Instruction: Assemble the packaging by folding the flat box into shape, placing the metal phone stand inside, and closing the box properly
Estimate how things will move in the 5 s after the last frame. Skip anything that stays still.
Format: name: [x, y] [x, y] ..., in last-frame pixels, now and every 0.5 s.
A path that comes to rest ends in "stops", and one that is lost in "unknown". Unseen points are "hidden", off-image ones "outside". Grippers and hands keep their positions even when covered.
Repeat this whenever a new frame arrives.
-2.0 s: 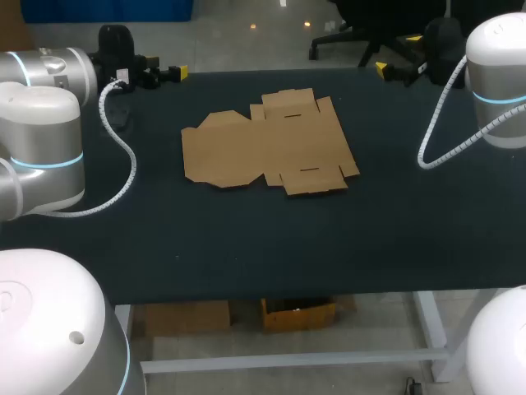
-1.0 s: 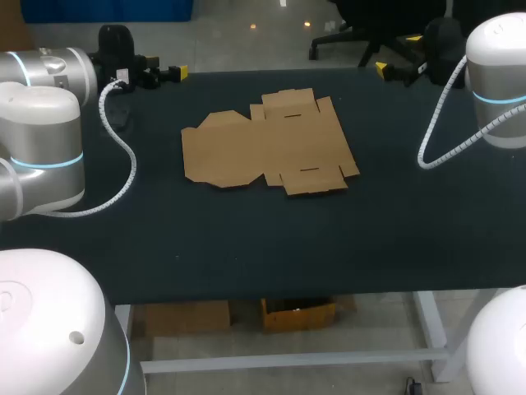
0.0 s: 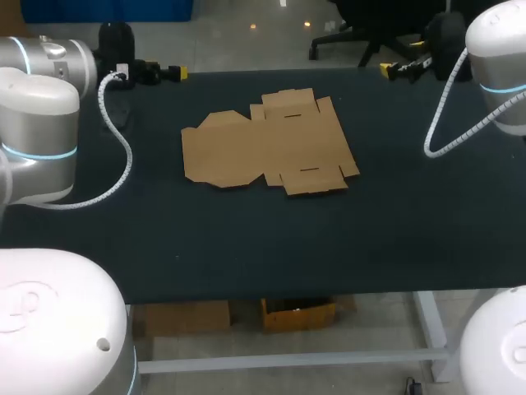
robot's left gripper: [166, 69] [164, 79] [160, 91] [163, 98] [163, 97] [162, 108] [166, 123] [166, 135] [171, 129] [171, 138] [177, 146]
robot's right gripper: [402, 58] [409, 71] [418, 88] [422, 91] [422, 91] [421, 106] [416, 120] [417, 127] [408, 127] [399, 129] [398, 130]

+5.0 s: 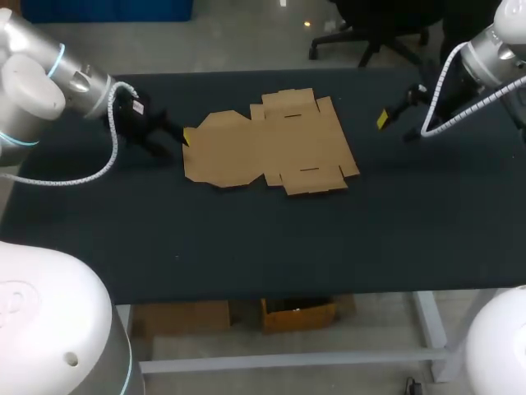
flat brown cardboard box: [272, 144] [272, 144] [272, 144] [273, 144] [273, 145] [275, 152] [277, 158] [280, 163] [282, 168] [283, 172] [282, 173]
robot's left gripper: [177, 146] [178, 152] [183, 155] [189, 157] [191, 156] [191, 149] [197, 143] [198, 140] [204, 137] [194, 131] [184, 136]

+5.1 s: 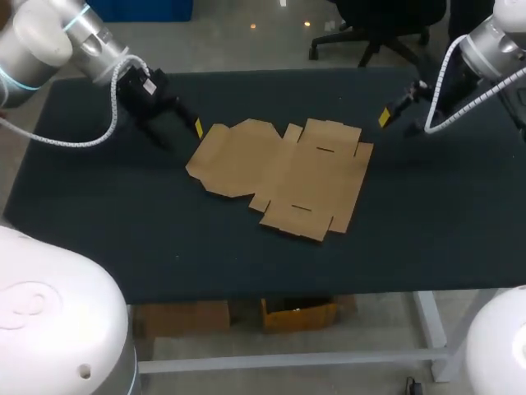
robot's right gripper: [399, 126] [395, 121] [394, 118] [382, 115] [367, 105] [357, 107] [352, 113] [346, 117] [343, 121] [341, 126] [344, 126]

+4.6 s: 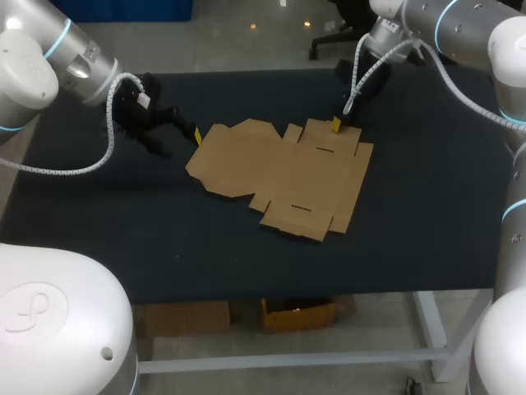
robot's right gripper: [342, 126] [344, 126] [349, 123] [354, 121] [356, 124] [361, 128] [358, 116] [349, 114] [345, 120] [340, 129] [339, 133]

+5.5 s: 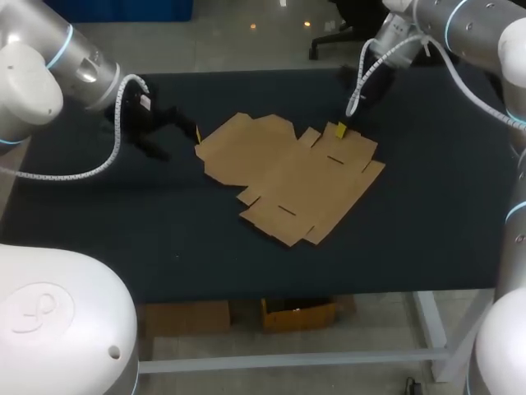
robot's right gripper: [343, 133] [347, 127] [350, 128] [353, 132] [357, 128] [355, 125] [350, 127] [351, 134] [351, 141] [354, 143] [356, 147]

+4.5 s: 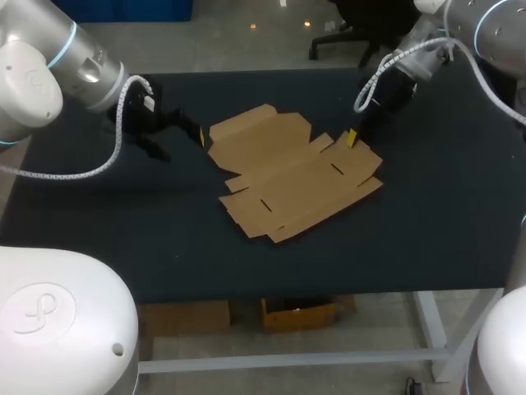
flat brown cardboard box: [292, 174] [290, 173] [288, 172] [286, 168] stops
robot's left gripper: [182, 147] [182, 147] [183, 148] [182, 148] [182, 150] [182, 150] [182, 153] [183, 154] [183, 155] [182, 157] [181, 160]
robot's right gripper: [354, 143] [356, 147] [357, 151] [358, 153] [358, 156] [355, 159] [358, 167] stops

